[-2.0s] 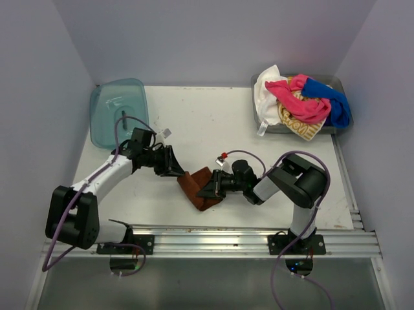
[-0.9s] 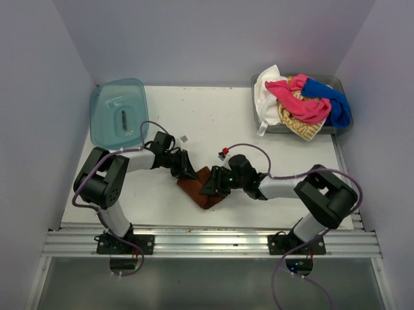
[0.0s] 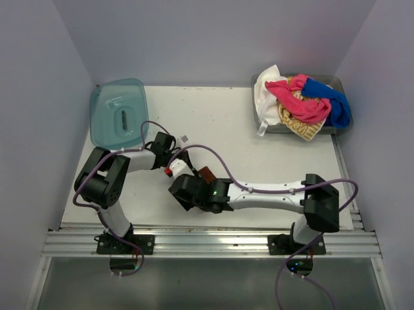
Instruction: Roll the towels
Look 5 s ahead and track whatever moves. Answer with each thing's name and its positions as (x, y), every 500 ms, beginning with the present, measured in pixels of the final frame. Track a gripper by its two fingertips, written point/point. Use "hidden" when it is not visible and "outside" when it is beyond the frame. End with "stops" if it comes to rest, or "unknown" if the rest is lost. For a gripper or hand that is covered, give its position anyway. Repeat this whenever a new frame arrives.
brown towel: (201, 187) (201, 187) (201, 187) (207, 189) (211, 193) (210, 193) (208, 191) (204, 187) (197, 185) stops
robot's left gripper: (197, 178)/(198, 177) (197, 178)/(199, 177) (197, 178)/(199, 177) (196, 171)/(201, 169) (190, 163)/(195, 161) (196, 179)/(207, 176) (200, 185)/(206, 182) (197, 176)/(197, 175) (186, 176)/(186, 176) (186, 176)/(186, 176) (182, 177)/(186, 173)
robot's right gripper: (185, 196)/(196, 186) (191, 197)/(198, 185) (193, 195)/(197, 188) (198, 195)/(200, 193) (208, 193)/(210, 193) (209, 192)/(210, 192) (206, 191)/(207, 192) (200, 181)/(210, 180) (187, 185)/(198, 175) (187, 191)/(196, 180) (191, 187)/(195, 184)

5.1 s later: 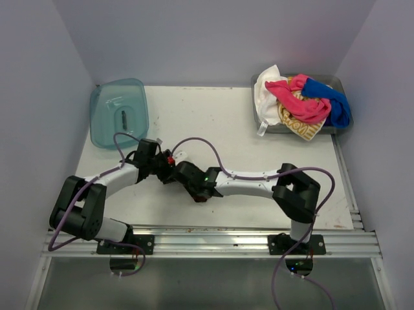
brown towel: (195, 182) (193, 176) (192, 176) (192, 177) (191, 174) (168, 139) (131, 101) (117, 90) (121, 89) (122, 91) (124, 91)
robot's left gripper: (180, 178)/(186, 172) (179, 176)/(189, 167) (184, 178)/(193, 168) (187, 178)/(197, 169) (192, 175)/(194, 172) (176, 133)/(179, 130) (121, 99)/(123, 94) (108, 95)/(108, 90) (113, 89)/(113, 84) (116, 92)/(116, 88) (119, 95)/(118, 91)
robot's right gripper: (192, 186)/(195, 183) (191, 180)/(195, 179) (190, 180)/(193, 180) (191, 180)/(193, 180) (191, 180)/(197, 181) (212, 166)/(227, 165) (225, 171)/(241, 170) (226, 179)/(242, 177) (220, 180)/(236, 178) stops

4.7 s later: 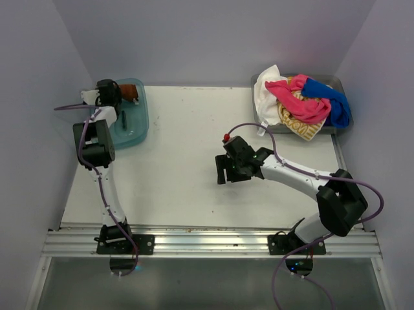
pink towel: (299, 100) (299, 100) (299, 100) (299, 100) (299, 100) (299, 100) (299, 100) (299, 100) (299, 100) (300, 101) (284, 115)
robot's left gripper: (117, 93)/(116, 89) (120, 95)/(120, 90) (127, 92)/(126, 87) (126, 98)/(126, 82) (124, 101)/(125, 83) (112, 89)/(117, 70) (152, 96)/(169, 84) (185, 150)/(207, 149) (180, 154)/(202, 154) (178, 158)/(200, 159) (157, 143)/(178, 139)
robot's right gripper: (219, 182)/(234, 179) (219, 182)/(234, 179) (219, 180)/(234, 178) (219, 180)/(235, 177) (222, 179)/(237, 176) (229, 175)/(246, 173) (249, 159)/(268, 160) (274, 136)/(293, 143) (303, 111)/(316, 122) (306, 111)/(306, 111) (292, 70)/(292, 70)

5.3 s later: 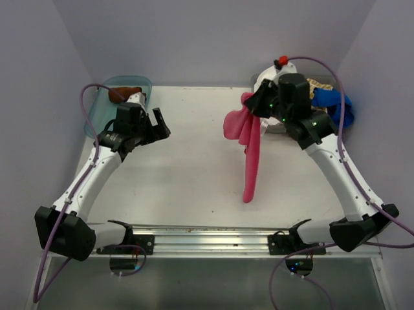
pink towel: (246, 139) (224, 169) (224, 169) (219, 164) (197, 112) (204, 143) (207, 158) (207, 159) (207, 157) stops
robot's left gripper: (148, 138)/(169, 132) (156, 145)/(176, 141) (194, 164)/(207, 163) (199, 157)/(199, 157) (167, 98)/(167, 98) (163, 103)/(179, 101) (160, 139)/(174, 136) (183, 185)/(197, 184) (194, 182)/(194, 182) (156, 136)/(156, 136) (153, 142)/(153, 142)
robot's right gripper: (246, 102)/(246, 102) (230, 159)/(244, 160) (220, 188)/(234, 188) (230, 175)/(230, 175) (253, 116)/(253, 116) (260, 148)/(267, 148) (255, 166)/(266, 167) (252, 168)/(263, 170) (252, 168)/(264, 170) (255, 165)/(269, 168) (255, 169)/(265, 171)

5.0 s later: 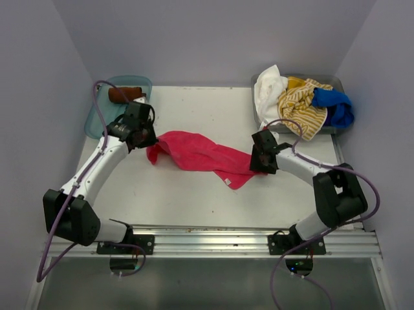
pink towel: (207, 156) (208, 144) (206, 93) (217, 161) (217, 161) (217, 161) (217, 161) (217, 161) (217, 161) (217, 161) (213, 144)
robot's left gripper: (154, 142)/(154, 142) (152, 108)/(152, 108) (136, 81)/(136, 81) (142, 177)/(155, 171) (138, 188)/(148, 181) (141, 191)/(150, 185) (144, 187)/(150, 183) (142, 171)/(142, 171) (140, 168)/(140, 168) (141, 168)/(141, 168) (131, 126)/(131, 126)
robot's right gripper: (254, 169)/(265, 171) (270, 136)/(270, 136) (286, 109)/(286, 109) (276, 174)/(290, 179) (275, 170)/(289, 176) (273, 169)/(287, 175) (273, 169)/(287, 174) (272, 180)/(284, 186) (278, 192)/(288, 200) (284, 193)/(284, 193) (302, 142)/(302, 142)

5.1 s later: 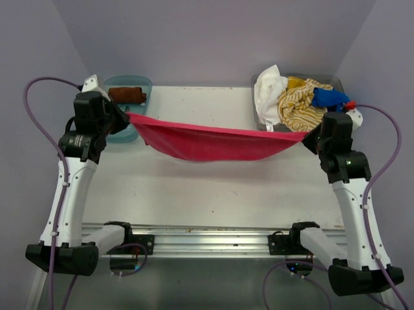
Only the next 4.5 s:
pink towel: (212, 140) (220, 145) (219, 167) (215, 178) (214, 170) (214, 167) (215, 174) (212, 184) (212, 181) (212, 178)
robot's left gripper: (128, 116)/(128, 116) (109, 115)/(109, 115) (106, 125)/(106, 125) (140, 150)/(140, 150) (142, 136)/(142, 136) (129, 111)/(129, 111) (106, 122)/(106, 122) (122, 139)/(122, 139) (142, 150)/(142, 150) (140, 147)/(140, 147)
robot's right gripper: (308, 136)/(308, 136) (338, 138)/(338, 138) (340, 154)/(340, 154) (292, 160)/(292, 160) (289, 135)/(289, 135) (310, 120)/(310, 120) (337, 141)/(337, 141) (308, 159)/(308, 159) (288, 157)/(288, 157) (290, 161)/(290, 161)

